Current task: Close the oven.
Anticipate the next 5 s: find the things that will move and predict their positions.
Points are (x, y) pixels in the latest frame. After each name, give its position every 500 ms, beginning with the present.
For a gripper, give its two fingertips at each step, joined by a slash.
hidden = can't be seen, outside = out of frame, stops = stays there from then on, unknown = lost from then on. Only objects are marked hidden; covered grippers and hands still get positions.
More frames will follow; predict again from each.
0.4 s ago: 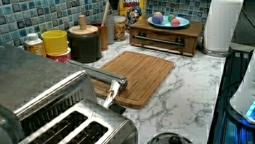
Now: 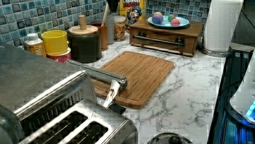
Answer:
glass oven door with metal handle: (88, 84) (88, 84) (88, 84) (88, 84) (88, 84) (88, 84) (88, 84) (88, 84) (87, 83) (86, 80) (85, 78)
black robot gripper: outside outside outside (115, 56)/(113, 55) (111, 62)/(108, 61) (105, 70)/(103, 69) (100, 78)/(97, 76) (99, 79)/(97, 77) (99, 78)/(97, 76) (98, 70)/(96, 68) (97, 67)/(94, 66)

